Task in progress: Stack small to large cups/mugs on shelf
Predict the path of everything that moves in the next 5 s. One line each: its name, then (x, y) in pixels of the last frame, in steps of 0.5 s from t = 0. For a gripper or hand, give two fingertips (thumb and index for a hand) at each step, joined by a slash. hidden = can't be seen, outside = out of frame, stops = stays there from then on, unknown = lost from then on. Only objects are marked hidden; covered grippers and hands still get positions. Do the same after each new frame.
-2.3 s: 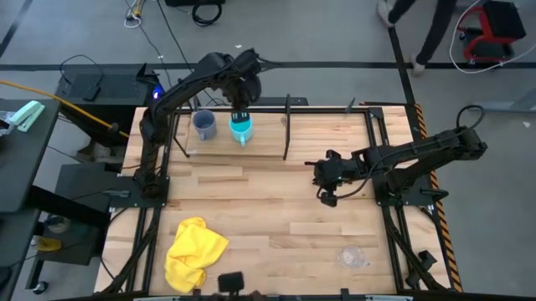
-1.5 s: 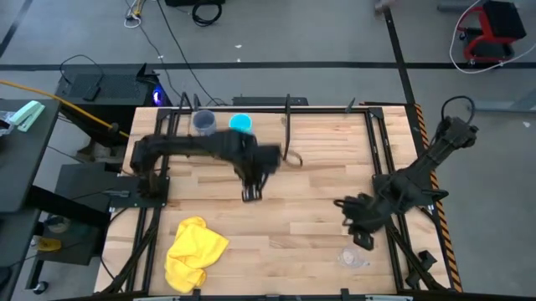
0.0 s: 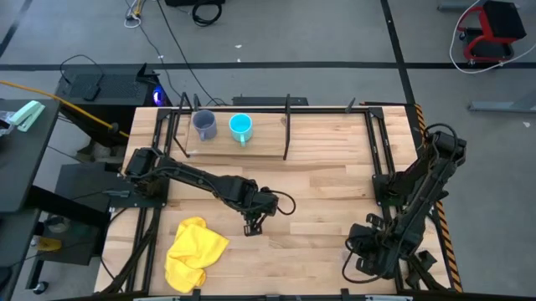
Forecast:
clear plastic cup: hidden hidden hidden hidden hidden (298, 168) (289, 172) (277, 185) (275, 191) (274, 194) (273, 196)
robot's left gripper: (257, 212)/(258, 213) (258, 211)/(258, 212) (258, 211)/(258, 212) (257, 212)/(257, 212) (248, 214)/(248, 215) (243, 218)/(243, 219) (236, 227)/(236, 228) (235, 226)/(235, 227) (233, 232)/(234, 232) stops
robot's right gripper: (356, 251)/(357, 244) (353, 247)/(354, 240) (353, 243)/(353, 243) (348, 238)/(348, 238) (328, 196)/(328, 196) (305, 142)/(305, 142) (286, 150)/(286, 150) (278, 175)/(278, 175) (274, 179)/(274, 179) (273, 183)/(273, 183) (271, 187)/(271, 187)

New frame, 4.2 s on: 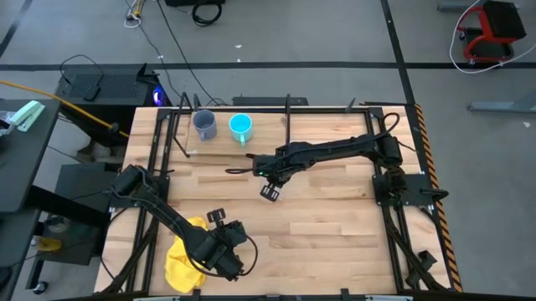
robot's left gripper: (234, 232)/(234, 233) (235, 232)/(235, 233) (236, 233)/(236, 233) (236, 232)/(236, 233) (242, 212)/(243, 214) (245, 184)/(246, 184) (264, 187)/(265, 189) (263, 184)/(266, 188) (262, 187)/(266, 192) (263, 189)/(267, 193) (265, 190)/(265, 190)
robot's right gripper: (273, 181)/(273, 181) (272, 184)/(272, 184) (274, 188)/(274, 188) (272, 190)/(273, 187) (282, 187)/(284, 182) (308, 183)/(310, 176) (337, 199)/(339, 194) stops

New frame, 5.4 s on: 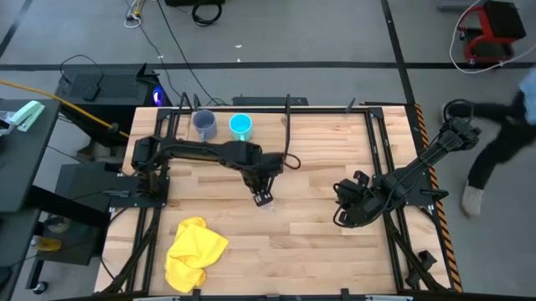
clear plastic cup: (267, 201) (270, 153) (263, 131) (264, 131) stops
human hand: outside outside outside outside (245, 299)/(254, 291) (241, 299)/(251, 291) (238, 299)/(247, 292) (238, 299)/(248, 290) (239, 299)/(249, 287) (241, 298)/(251, 281) (243, 297)/(252, 275)
robot's left gripper: (262, 190)/(262, 190) (265, 140)/(265, 140) (260, 113)/(260, 113) (265, 121)/(265, 121) (270, 119)/(270, 119) (269, 122)/(269, 122) (269, 121)/(269, 121) (269, 123)/(269, 123) (267, 121)/(267, 122) (268, 116)/(268, 119) (270, 105)/(270, 112)
robot's right gripper: (336, 203)/(338, 197) (334, 197)/(336, 191) (332, 191)/(334, 187) (329, 184)/(331, 180) stops

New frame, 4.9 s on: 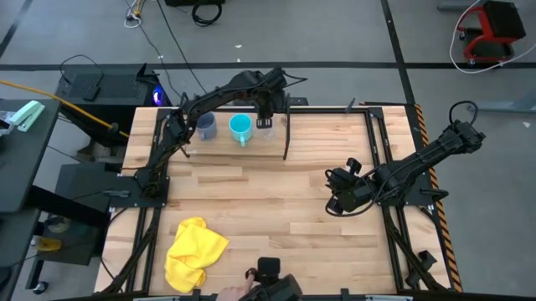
human hand: (243, 297)/(252, 275) outside outside outside (229, 299)/(238, 290) outside outside outside outside outside outside
robot's left gripper: (269, 108)/(269, 115) (253, 105)/(255, 112) (255, 110)/(256, 114) (257, 114)/(257, 116) (259, 115)/(259, 117) (259, 113)/(260, 114) (252, 107)/(252, 108) (242, 108)/(243, 109) (229, 126)/(230, 128) (250, 155)/(250, 157) (243, 156)/(243, 157)
robot's right gripper: (326, 185)/(328, 181) (326, 186)/(328, 182) (326, 186)/(328, 182) (326, 178)/(327, 175) (325, 178)/(327, 174) (325, 178)/(327, 174) (325, 179)/(327, 176) (318, 196)/(319, 192) (330, 209)/(330, 205) (347, 236)/(345, 231) (356, 225)/(353, 221)

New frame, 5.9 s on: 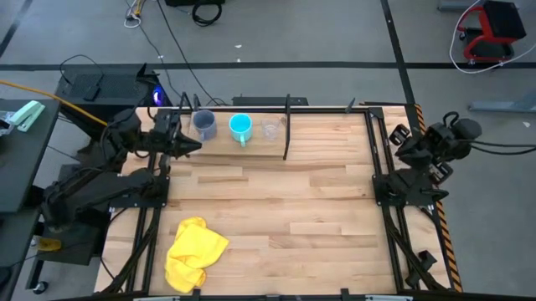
robot's left gripper: (202, 144)/(202, 146) (188, 142)/(188, 144) (181, 148)/(180, 150) (207, 175)/(206, 177) (194, 173)/(193, 175) (173, 165)/(172, 167) (169, 164)/(168, 166) (187, 172)/(187, 174) (199, 177)/(198, 179) (203, 180)/(202, 182) (208, 187)/(207, 188)
robot's right gripper: (397, 159)/(393, 155) (398, 158)/(394, 155) (398, 160)/(394, 156) (395, 163)/(391, 159) (396, 166)/(392, 163) (397, 166)/(393, 162) (399, 164)/(395, 160) (381, 177)/(377, 174) (362, 192)/(359, 189) (357, 196)/(354, 193) (342, 194)/(340, 191)

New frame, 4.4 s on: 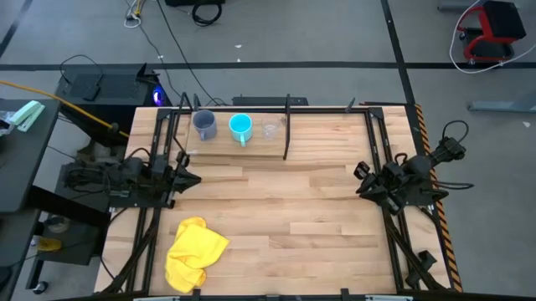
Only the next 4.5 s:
robot's left gripper: (202, 179)/(201, 181) (207, 187)/(207, 188) stops
robot's right gripper: (359, 195)/(356, 192) (345, 200)/(343, 196) (338, 185)/(338, 181) stops

